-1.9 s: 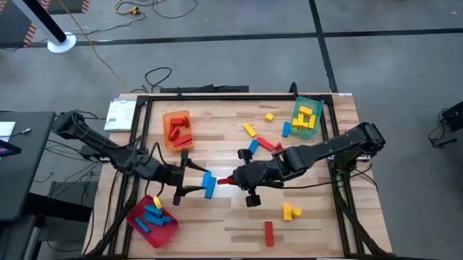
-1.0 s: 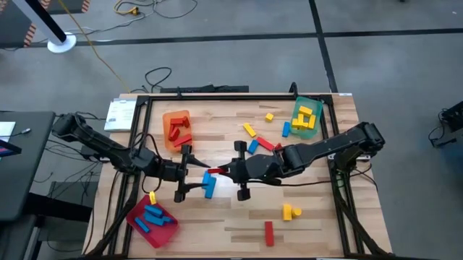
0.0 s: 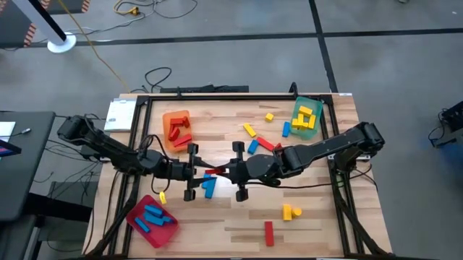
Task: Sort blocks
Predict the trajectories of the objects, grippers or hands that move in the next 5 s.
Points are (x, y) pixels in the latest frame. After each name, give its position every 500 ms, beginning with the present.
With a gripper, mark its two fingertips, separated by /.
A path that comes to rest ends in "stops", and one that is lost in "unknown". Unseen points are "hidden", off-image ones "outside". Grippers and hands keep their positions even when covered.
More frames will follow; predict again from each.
red rectangular block: (213, 171) (202, 163) (190, 155) (184, 144) hidden hidden hidden hidden hidden hidden hidden
robot's left gripper: (218, 169)/(217, 178) (218, 173)/(218, 176) (203, 155)/(203, 158) (183, 137)/(184, 139) (183, 137)/(184, 139) (186, 137)/(187, 140) (186, 137)/(187, 140) (187, 134)/(190, 143) (190, 135)/(193, 146) (192, 138)/(195, 149) (193, 138)/(195, 149)
robot's right gripper: (217, 174)/(217, 170) (219, 174)/(219, 169) (244, 177)/(246, 164) (262, 192)/(267, 181) (278, 197)/(285, 188) (282, 202)/(289, 194) (284, 207)/(291, 199) (282, 208)/(290, 201) (281, 209)/(289, 202) (279, 213)/(289, 205) (278, 216)/(288, 208)

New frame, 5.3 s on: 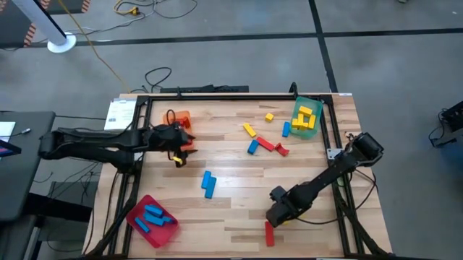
yellow rectangular block: (286, 216) (285, 217) (274, 211) (246, 173) (237, 162) (234, 160) (235, 162) (236, 165) stops
robot's left gripper: (195, 139)/(198, 150) (200, 147)/(198, 161) (212, 157)/(209, 171) (220, 158)/(216, 172) (231, 158)/(227, 171) (239, 157)/(236, 171) (241, 164)/(238, 174) (240, 168)/(238, 175) stops
robot's right gripper: (278, 216)/(288, 209) (275, 215)/(278, 212) (261, 206)/(264, 201) (240, 175)/(242, 168) (232, 166)/(234, 159) (230, 165)/(232, 158) (230, 165)/(232, 158) (231, 168)/(234, 159) (236, 172)/(240, 159) (236, 171)/(238, 161) (234, 168)/(236, 162)

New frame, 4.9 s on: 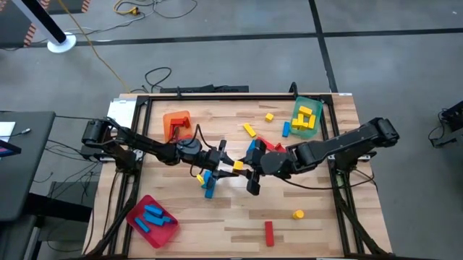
yellow rectangular block: (238, 167) hidden hidden hidden hidden (304, 113) stops
robot's left gripper: (240, 170)/(238, 177) (240, 166)/(237, 177) (230, 165)/(226, 179) (223, 175)/(218, 189) (218, 191)/(211, 206) (213, 194)/(206, 208) (206, 182)/(204, 196) (206, 177)/(204, 192) (211, 175)/(210, 189) (213, 175)/(211, 190) (203, 172)/(203, 186)
robot's right gripper: (234, 169)/(236, 161) (237, 164)/(239, 158) (266, 140)/(270, 135) (295, 117)/(300, 115) (304, 112)/(309, 111) (303, 113)/(309, 112) (303, 114)/(309, 113) (301, 113)/(311, 111) (292, 117)/(301, 114) (281, 145)/(289, 139) (273, 165)/(280, 157)

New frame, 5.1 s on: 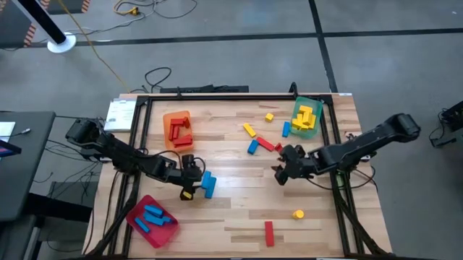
blue rectangular block: (206, 180) (209, 180) (213, 175) (218, 169) hidden hidden hidden hidden (206, 166) (211, 177) (212, 188)
robot's left gripper: (201, 172)/(201, 186) (206, 171)/(206, 184) (214, 152)/(216, 165) (215, 161)/(218, 173) (219, 160)/(224, 171) (219, 158)/(222, 168) (211, 156)/(211, 170) (199, 158)/(199, 170) (198, 165)/(198, 169) (209, 175)/(208, 179) (209, 186)/(207, 190)
robot's right gripper: (271, 167)/(277, 159) (268, 171)/(274, 162) (264, 174)/(269, 165) (263, 174)/(268, 165) (263, 173)/(267, 163) (263, 174)/(267, 164) (263, 175)/(268, 165) (263, 175)/(267, 165) (249, 187)/(250, 175) (232, 193)/(231, 181) (220, 192)/(218, 181)

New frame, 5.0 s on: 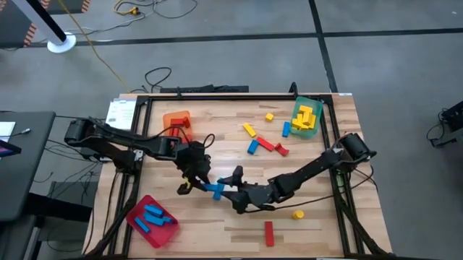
blue rectangular block: (212, 188) (213, 190) (213, 190) (210, 185) (204, 176) (203, 174) (200, 173) (171, 193) hidden (140, 215) (140, 218)
robot's left gripper: (209, 186)/(207, 190) (211, 188)/(208, 193) (212, 189)/(209, 193) (207, 170)/(203, 182) (203, 166)/(202, 179) (202, 168)/(202, 175) (198, 170)/(197, 173) (160, 192)/(159, 195) (140, 208)/(139, 211) (135, 215)/(134, 218) (136, 215)/(134, 218)
robot's right gripper: (220, 192)/(218, 181) (218, 192)/(217, 186) (217, 191)/(217, 188) (216, 188)/(216, 184) (209, 179)/(210, 176) (209, 177)/(209, 174) (210, 179)/(211, 173) (214, 180)/(216, 171) (232, 187)/(233, 178) (258, 200)/(259, 190) (268, 211)/(270, 202)

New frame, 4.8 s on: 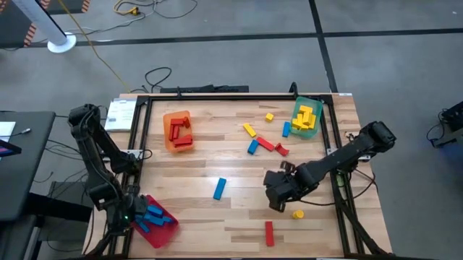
red rectangular block: (269, 233) (269, 233) hidden hidden hidden hidden hidden hidden hidden (231, 208) (223, 209)
robot's left gripper: (135, 216)/(134, 219) (136, 213)/(135, 218) (139, 206)/(136, 217) (140, 205)/(137, 216) (140, 205)/(137, 216) (144, 202)/(139, 216) (143, 209)/(136, 223) (149, 203)/(142, 218) (167, 195)/(161, 211) (188, 190)/(185, 205) (198, 199)/(192, 212)
robot's right gripper: (271, 193)/(274, 185) (267, 230)/(271, 222) (266, 238)/(272, 231) (267, 213)/(271, 206) (268, 202)/(272, 195) (268, 210)/(276, 201) (264, 212)/(274, 205) (269, 212)/(276, 206) (270, 209)/(274, 205) (245, 209)/(247, 204) (221, 216)/(221, 210)

